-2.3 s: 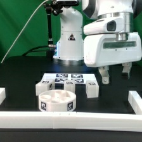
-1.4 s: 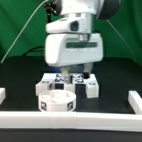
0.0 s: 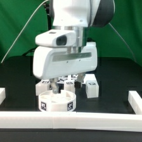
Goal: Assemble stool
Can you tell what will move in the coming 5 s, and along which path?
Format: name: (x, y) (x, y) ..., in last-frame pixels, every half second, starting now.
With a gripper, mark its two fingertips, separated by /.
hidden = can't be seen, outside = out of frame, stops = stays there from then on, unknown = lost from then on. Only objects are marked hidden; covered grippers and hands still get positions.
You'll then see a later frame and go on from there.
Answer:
round white stool seat: (57, 102) (57, 102) (57, 102) (54, 102) (53, 103) (59, 104) (83, 106) (108, 105) (112, 107) (114, 108) (109, 108)
gripper: (60, 91)/(77, 87) (57, 98)/(74, 93) (57, 101)/(74, 96) (61, 101)/(71, 97) (66, 99)/(66, 99) (66, 99)/(67, 99) (92, 101)/(92, 100) (118, 101)/(119, 100) (126, 103)/(126, 103) (120, 104)/(125, 102) (109, 94)/(121, 87)

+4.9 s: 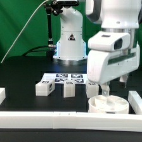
gripper: (109, 98)/(121, 92) (94, 80)/(108, 76) (87, 79)/(102, 75) (80, 79)/(102, 78) (82, 79)/(105, 79) (81, 87)/(103, 87) (82, 86)/(105, 85) (81, 84)/(104, 84) (82, 87)/(103, 87) (81, 89)/(103, 89) (83, 92)/(102, 92)

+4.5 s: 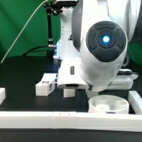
white stool leg: (92, 89) (92, 89) (93, 85) (94, 77) (97, 71) (99, 70) (101, 72) (103, 71) (105, 70) (106, 72) (107, 75)
gripper: (81, 89)/(103, 89) (83, 92)/(102, 92) (87, 92)/(98, 92) (89, 75)/(100, 74) (90, 76)/(101, 76) (92, 72)/(104, 72) (94, 74)/(108, 73) (97, 72)/(111, 71) (98, 67)/(112, 65) (97, 69)/(112, 67) (99, 71)/(114, 69)

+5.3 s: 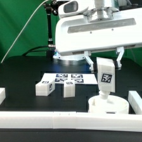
round white stool seat: (109, 108) (109, 108) (109, 108) (109, 108) (108, 107) (107, 107) (107, 107) (105, 107) (104, 107) (103, 107) (103, 107)
white stool leg: (106, 77) (106, 80) (106, 82) (106, 85) (105, 87) (104, 89) (103, 90) (102, 90) (99, 90) (97, 91) (96, 91)
gripper: (98, 71)/(113, 70) (100, 74)/(115, 72) (98, 78)/(113, 77) (98, 79)/(113, 77) (98, 81)/(113, 80) (97, 84)/(111, 83) (96, 85)/(110, 84) (92, 84)/(106, 84) (91, 85)/(105, 84) (90, 85)/(104, 84) (89, 85)/(103, 84)

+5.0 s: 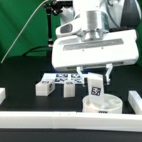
white stool leg: (96, 91) (93, 92) stops
gripper: (89, 85)/(103, 84) (84, 87)/(108, 85) (77, 80)/(106, 77) (72, 72)/(102, 69) (70, 74)/(99, 72) (79, 75)/(107, 71) (82, 77)/(110, 71) (82, 77)/(107, 70) (86, 81)/(101, 73) (89, 86)/(97, 78) (92, 84)/(97, 80)

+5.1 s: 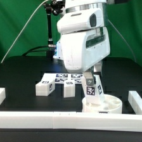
round white stool seat: (102, 107) (103, 107) (106, 108) (112, 108) (113, 108) (115, 108) stops
white stool leg: (93, 91) (94, 91) (98, 91) (105, 92) (110, 92) (115, 93) (119, 93) (121, 95) stops
gripper: (92, 84)/(97, 80) (91, 84)/(98, 80) (93, 84)/(105, 81) (98, 84)/(113, 82) (107, 84)/(122, 83) (112, 84)/(125, 84) (113, 83)/(121, 84) (116, 83)/(123, 84) (113, 77)/(129, 78) (110, 78)/(132, 77) (117, 77)/outside

